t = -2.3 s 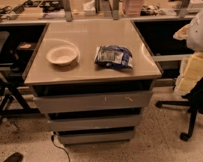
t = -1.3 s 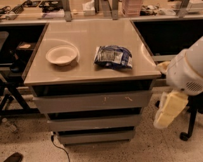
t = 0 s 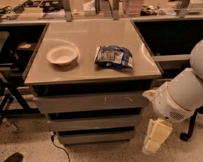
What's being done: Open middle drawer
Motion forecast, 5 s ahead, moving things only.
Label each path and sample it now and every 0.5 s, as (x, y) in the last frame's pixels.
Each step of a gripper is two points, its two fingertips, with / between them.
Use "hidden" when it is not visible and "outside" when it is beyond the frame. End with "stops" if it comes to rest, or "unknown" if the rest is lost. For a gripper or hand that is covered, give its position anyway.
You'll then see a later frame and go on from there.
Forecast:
robot gripper: (143, 94)/(147, 153) (134, 109)/(130, 161) (128, 118)/(117, 161) (126, 121)/(116, 161) (122, 121)/(112, 159) (118, 121)/(107, 156) (117, 121)/(105, 154) (116, 119)/(105, 150) (115, 117)/(106, 145) (115, 116)/(108, 141) (115, 116)/(108, 141)

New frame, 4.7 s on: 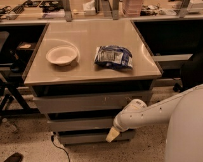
gray drawer: (95, 121) (95, 121) (95, 121) (95, 121) (95, 121) (95, 122) (95, 123) (95, 125) (95, 126) (95, 127) (95, 128)
robot gripper: (115, 116)/(108, 141) (115, 116)/(107, 141) (114, 116)/(106, 140) (112, 117)/(105, 141) (111, 118)/(104, 142) (112, 119)/(104, 143) (113, 121)/(106, 145) (116, 125)/(108, 149) (119, 126)/(111, 151) (120, 128)/(113, 153) (122, 130)/(114, 156)

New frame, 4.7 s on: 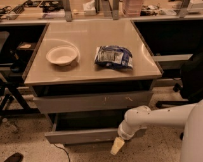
gray drawer: (95, 127) (95, 128) (95, 129) (96, 129) (96, 131) (96, 134) stops
robot gripper: (121, 129)/(113, 154) (122, 130)/(114, 156) (123, 132)/(116, 159) (125, 134)/(118, 161) (126, 135)/(120, 161) (131, 144)/(126, 161) (131, 143)/(126, 161) (129, 138)/(124, 161) (127, 139)/(123, 161) (127, 141)/(123, 161) (128, 144)/(125, 161)

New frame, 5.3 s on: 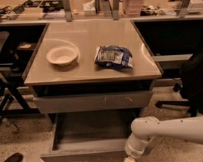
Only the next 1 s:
gray drawer: (96, 137) (96, 139) (96, 141)
robot gripper: (130, 146)/(128, 161) (133, 150)/(130, 161) (136, 154)/(134, 161)

